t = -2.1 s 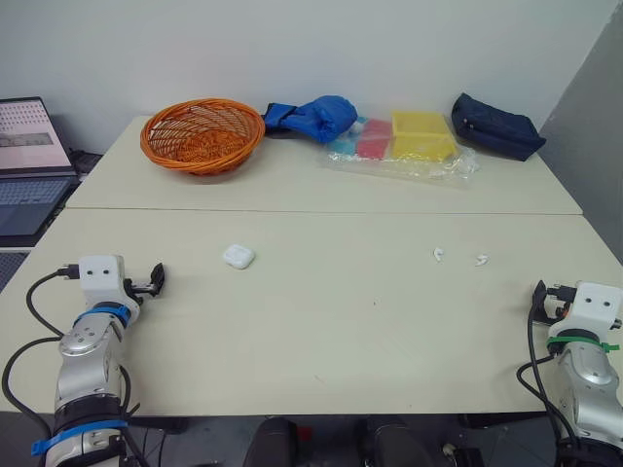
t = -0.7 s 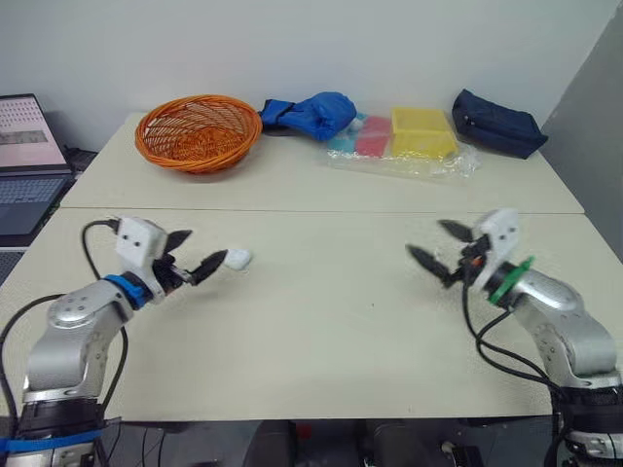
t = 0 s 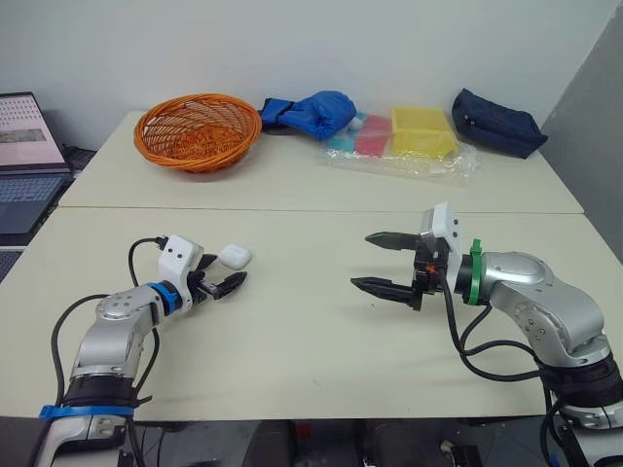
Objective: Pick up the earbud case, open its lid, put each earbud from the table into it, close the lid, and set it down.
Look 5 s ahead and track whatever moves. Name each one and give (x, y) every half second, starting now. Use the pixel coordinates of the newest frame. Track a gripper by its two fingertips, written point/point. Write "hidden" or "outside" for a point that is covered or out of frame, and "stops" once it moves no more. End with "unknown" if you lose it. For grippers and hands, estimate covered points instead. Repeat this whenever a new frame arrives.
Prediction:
white earbud case: (237, 257) (235, 255) (256, 240) (302, 223) (326, 209) (328, 206) (329, 203) (339, 197) (331, 213) (327, 218) (325, 219)
left gripper: (247, 272)/(217, 256) (247, 264)/(220, 252) (267, 255)/(244, 233) (303, 241)/(296, 207) (321, 229)/(322, 189) (323, 227)/(324, 188) (326, 226)/(325, 186) (308, 230)/(308, 178) (312, 234)/(316, 190) (317, 227)/(320, 204) (323, 229)/(328, 205)
right gripper: (350, 280)/(365, 238) (354, 280)/(369, 239) (363, 275)/(378, 237) (336, 248)/(345, 223) (315, 230)/(323, 213) (316, 226)/(324, 211) (316, 222)/(325, 209) (327, 213)/(336, 200) (323, 226)/(332, 210) (320, 230)/(330, 214) (319, 232)/(328, 215)

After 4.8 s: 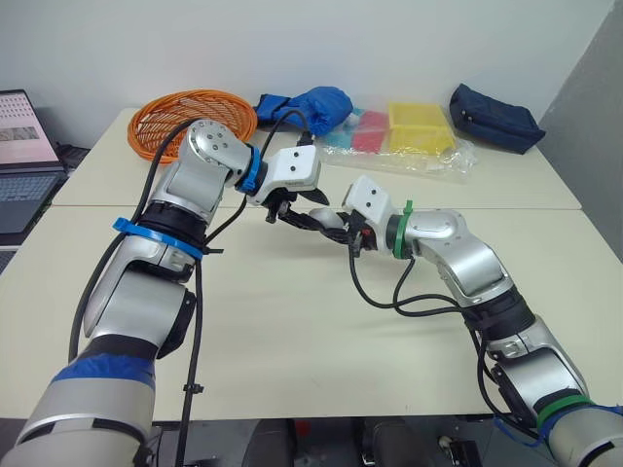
white earbud case: (326, 219) (324, 219) (324, 219) (325, 219) (327, 224) (330, 232) (333, 239) (336, 240) (339, 240) (342, 239) (323, 223)
left gripper: (324, 229)/(329, 204) (322, 230)/(327, 205) (322, 229)/(324, 208) (324, 230)/(322, 210) (329, 235)/(323, 216) (335, 242)/(326, 226) (341, 249)/(328, 235) (345, 251)/(331, 239) (347, 253)/(333, 241) (349, 254)/(335, 242) (334, 236)/(318, 226)
right gripper: (319, 232)/(329, 215) (317, 232)/(327, 215) (317, 232)/(327, 215) (320, 240)/(332, 214) (327, 244)/(339, 208) (334, 243)/(343, 201) (341, 242)/(348, 193) (346, 237)/(354, 189) (351, 233)/(360, 187) (355, 228)/(366, 184) (392, 236)/(416, 219)

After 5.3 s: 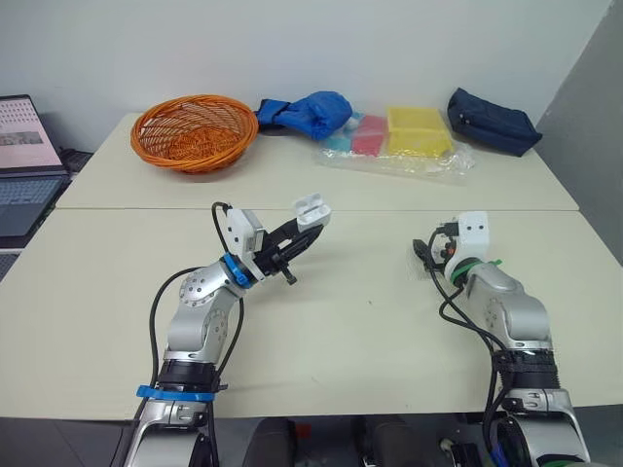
white earbud case: (312, 213) (314, 214) (317, 215) (322, 227) (322, 235) (324, 233) (326, 231) stops
white earbud: hidden hidden hidden (489, 310) (537, 328) hidden hidden hidden (551, 337) (519, 309) (478, 275)
left gripper: (324, 225)/(309, 216) (326, 226)/(311, 217) (329, 228)/(313, 218) (333, 238)/(318, 229) (333, 247)/(318, 237) (335, 245)/(320, 235) (337, 243)/(322, 233) (339, 244)/(323, 234) stops
right gripper: (415, 241)/(446, 240) (422, 245)/(446, 245) (425, 251)/(433, 249) (484, 316)/(486, 305) (533, 334)/(532, 322) (534, 337)/(534, 321) (535, 340)/(536, 319) (539, 343)/(543, 324) (542, 347)/(550, 330) (513, 318)/(519, 304) (475, 281)/(479, 270)

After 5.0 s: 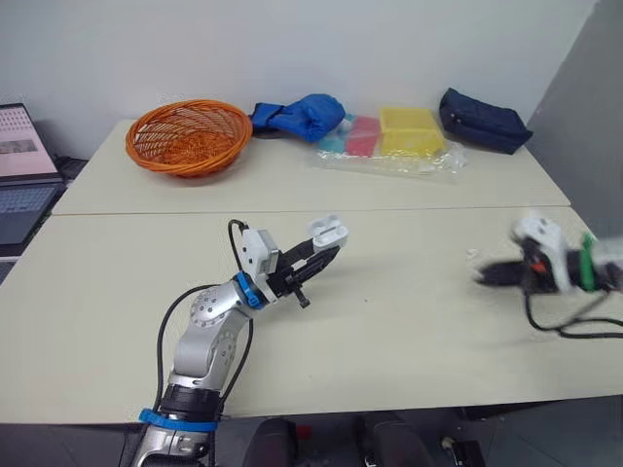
white earbud case: (329, 234) (336, 213) stops
white earbud: (478, 275) (346, 175) (334, 195) (332, 204) (331, 209) (329, 209) stops
left gripper: (341, 247)/(324, 237) (349, 225)/(332, 216) stops
right gripper: (475, 281)/(479, 270) (337, 178)/(348, 169) (327, 198)/(339, 189) (325, 207)/(337, 198) (349, 213)/(365, 205) (410, 217)/(436, 213) (471, 221)/(506, 222) (466, 239)/(496, 240) (463, 253)/(487, 254) (465, 253)/(477, 253) (468, 263)/(475, 259)

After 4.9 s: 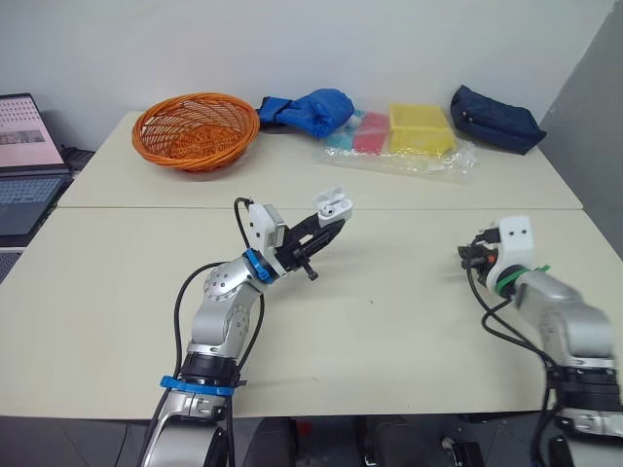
white earbud case: (334, 207) (338, 218) (337, 219) (337, 219) (337, 220) (335, 221) (335, 221) (335, 221) (339, 215) (344, 209) (345, 209)
white earbud: (328, 211) (332, 221) (331, 222) (332, 222) (331, 223) (330, 225) (330, 225) (329, 225) (334, 218) (338, 212) (339, 212)
white earbud: hidden (516, 313) (533, 317) (540, 322) (538, 321) (538, 321) (536, 319) (536, 317) (455, 250) (373, 183) (357, 183)
left gripper: (346, 220)/(330, 210) (349, 230)/(334, 221) (349, 230)/(333, 222) (349, 231)/(333, 222) (349, 232)/(333, 223) (348, 233)/(331, 225) (347, 233)/(331, 225) (348, 233)/(331, 225) (352, 228)/(335, 218) (356, 222)/(339, 212) (357, 221)/(340, 212)
right gripper: (458, 249)/(466, 247) (508, 320)/(509, 308) (522, 328)/(524, 308) (535, 335)/(539, 309) (531, 327)/(537, 306) (532, 335)/(538, 312) (528, 330)/(535, 308) (530, 322)/(532, 312) (447, 254)/(453, 244) (363, 186)/(374, 176) (349, 186)/(359, 176)

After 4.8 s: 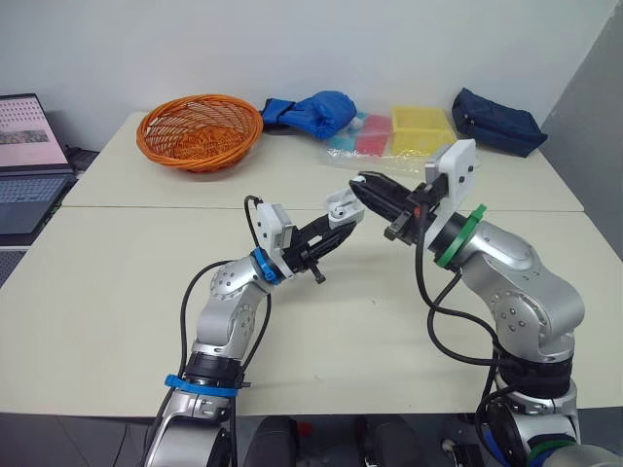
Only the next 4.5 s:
white earbud case: (345, 209) (345, 208) (345, 207) (346, 207) (350, 209) (352, 212) (353, 217) (354, 222) (348, 249) (338, 275)
white earbud: (358, 179) (356, 190) (354, 199) (357, 204) (360, 207) (362, 208) hidden hidden hidden hidden
left gripper: (356, 222)/(340, 212) (357, 221)/(341, 211) (357, 221)/(341, 211) (358, 220)/(341, 211) (362, 223)/(345, 213) (364, 225)/(348, 214) (363, 227)/(348, 216) (362, 232)/(349, 221) (355, 258)/(347, 251) (349, 278)/(344, 274)
right gripper: (349, 182)/(359, 172) (348, 192)/(358, 182) (344, 202)/(365, 184) (359, 151)/(383, 132) (355, 162)/(369, 152) (347, 184)/(354, 178) (350, 185)/(357, 178) (364, 179)/(369, 170) (386, 267)/(394, 225) (391, 303)/(399, 256)

